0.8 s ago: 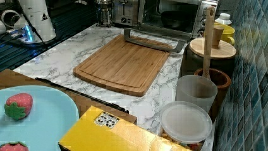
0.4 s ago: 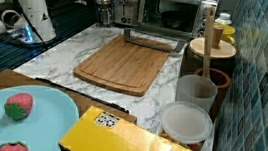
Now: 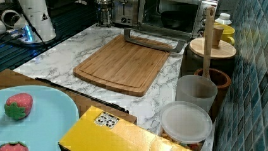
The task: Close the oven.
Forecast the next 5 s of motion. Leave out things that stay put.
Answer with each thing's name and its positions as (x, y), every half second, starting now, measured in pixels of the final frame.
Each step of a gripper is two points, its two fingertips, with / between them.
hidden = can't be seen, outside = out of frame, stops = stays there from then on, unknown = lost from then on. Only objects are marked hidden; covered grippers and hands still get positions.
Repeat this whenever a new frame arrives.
toaster oven glass door: (159, 34) (159, 34) (159, 34) (159, 34) (159, 34) (159, 34) (159, 34) (159, 34) (160, 31) (161, 27) (163, 22)
robot gripper: outside outside outside outside (141, 41)/(150, 40) (142, 42)/(151, 40) (141, 40)/(149, 39) (141, 40)/(148, 39) (143, 35)/(150, 34) (145, 28)/(152, 27) outside

